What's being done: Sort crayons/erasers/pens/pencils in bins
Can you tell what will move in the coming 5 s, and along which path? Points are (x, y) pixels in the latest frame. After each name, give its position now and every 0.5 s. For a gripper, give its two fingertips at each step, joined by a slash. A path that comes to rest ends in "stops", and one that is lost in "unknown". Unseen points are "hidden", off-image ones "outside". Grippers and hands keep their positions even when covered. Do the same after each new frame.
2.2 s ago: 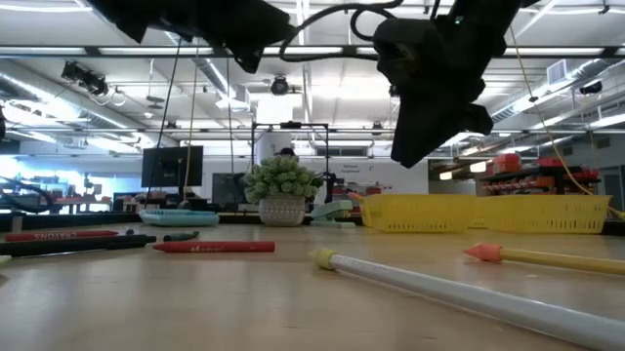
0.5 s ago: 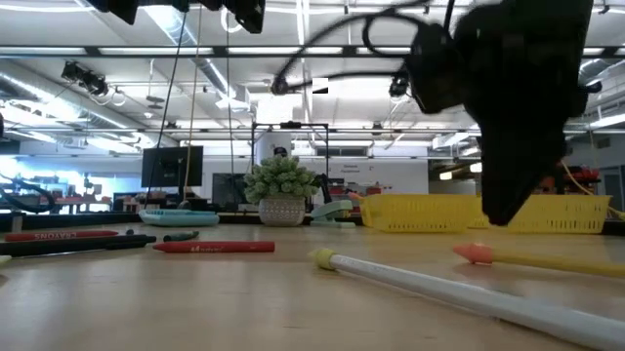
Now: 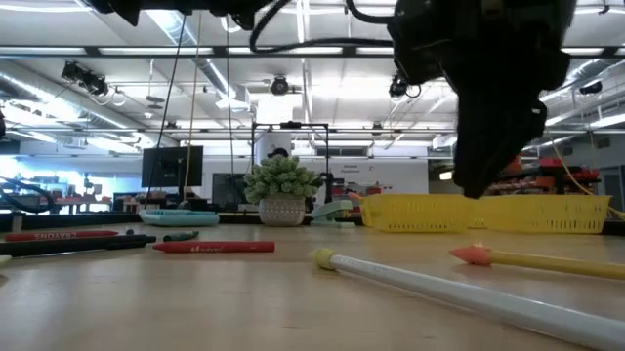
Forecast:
yellow pencil with red eraser cap: (544, 263) (544, 263) (544, 263) (545, 260) (539, 251) (504, 173) (430, 121) (379, 142) (381, 178) (382, 187) (384, 197)
robot's left gripper: outside outside outside outside outside (270, 37)/(268, 32) (264, 68)/(262, 63) (284, 89)/(285, 87) (295, 89)/(296, 87) (287, 99)/(288, 98) (285, 103)/(287, 102)
robot's right gripper: (462, 181)/(470, 193) (466, 239)/(467, 241) (479, 264)/(474, 257) (489, 267)/(485, 263) (487, 267)/(483, 263) (407, 155)/(406, 153) (368, 109)/(369, 108) (342, 125)/(343, 125) (341, 158)/(342, 158) (345, 165)/(346, 165) (351, 178)/(352, 177)

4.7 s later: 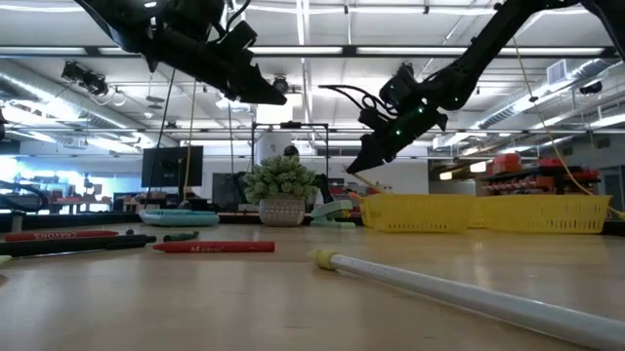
yellow pencil with red eraser cap: (382, 191) (385, 199) (386, 204) stops
robot's left gripper: (285, 102)/(287, 101) (285, 103)/(287, 101) (288, 102)/(289, 100) (280, 71)/(280, 67) (281, 21)/(274, 5) outside (232, 43)/(214, 17) (271, 76)/(238, 66) (325, 139)/(275, 142) (341, 233)/(296, 247) (342, 256)/(312, 270)
robot's right gripper: (347, 171)/(348, 171) (353, 180)/(354, 180) (358, 187)/(359, 187) (350, 175)/(356, 176) (354, 125)/(357, 130) (356, 136)/(348, 148) (429, 177)/(425, 185) (451, 154)/(446, 164) (513, 163)/(505, 170) (528, 148)/(519, 154) (507, 116)/(504, 124)

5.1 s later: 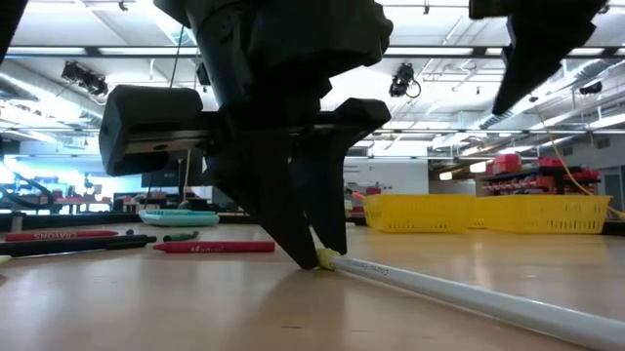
white pencil with yellow eraser cap: (481, 298) (486, 284) (489, 271) (491, 258) (496, 222) (461, 97) (402, 116) (383, 155) (378, 177) (381, 180) (385, 180)
robot's left gripper: (337, 259)/(312, 271) (333, 268)/(322, 273) (331, 268)/(323, 272) (327, 267)/(322, 271) (355, 213)/(352, 216) (363, 85)/(362, 85) (346, 116)/(345, 117) (328, 162)/(326, 164) (341, 158)/(339, 160) (348, 162)/(345, 165) (354, 160)/(351, 163)
robot's right gripper: (499, 107)/(497, 114) (470, 35)/(474, 46) (475, 25)/(477, 37) (488, 22)/(487, 37) (501, 18)/(496, 33) outside/(481, 5) outside outside (445, 14)/(453, 11) stops

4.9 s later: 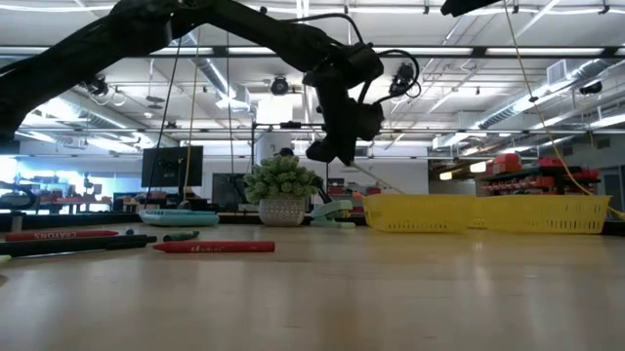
white pencil with yellow eraser cap: (382, 181) (387, 180) (390, 185) (394, 193) (393, 198) (393, 200) stops
robot's left gripper: (351, 159)/(349, 163) (353, 159)/(351, 162) (355, 173)/(353, 176) (365, 179)/(363, 183) (359, 179)/(357, 182) (359, 178)/(355, 185) (357, 166)/(356, 174) (350, 133)/(352, 136) (356, 120)/(357, 119) (349, 120)/(349, 120) (328, 79)/(328, 78)
robot's right gripper: (443, 14)/(452, 16) (443, 14)/(452, 16) (443, 14)/(452, 16) (443, 14)/(452, 15) (443, 14)/(453, 15) (443, 15)/(452, 17) (454, 29)/(459, 35) (486, 102)/(487, 97) (478, 129)/(476, 126) (450, 138)/(450, 138) (447, 184)/(447, 184)

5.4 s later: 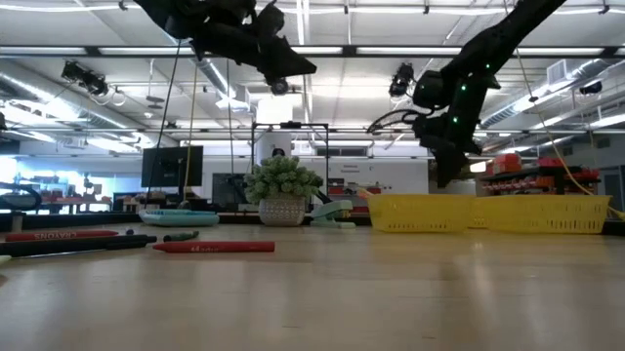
robot's right gripper: (440, 188)/(440, 188) (445, 196)/(445, 196) (446, 199)/(446, 199) (438, 196)/(438, 196) (434, 195)/(435, 195) (415, 189)/(415, 189) (409, 215)/(409, 215) (402, 213)/(402, 213) (400, 202)/(400, 202) (377, 188)/(377, 188) (378, 206)/(378, 206)

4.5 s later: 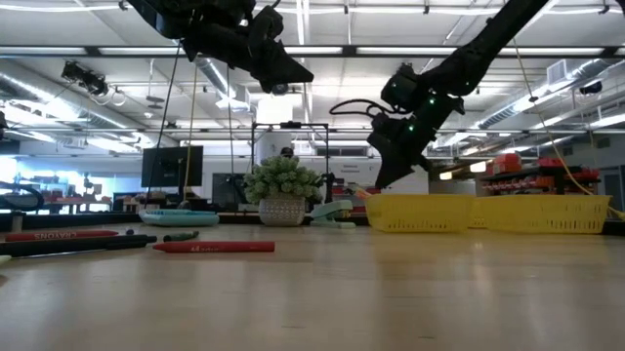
robot's right gripper: (377, 188)/(377, 188) (378, 206)/(378, 206) (375, 202)/(375, 202) (370, 201)/(370, 201) (366, 180)/(370, 182) (391, 188)/(396, 189) (400, 190)/(404, 191) (405, 191)/(407, 191) (401, 192)/(404, 192) (401, 198)/(404, 198) (390, 195)/(392, 196)

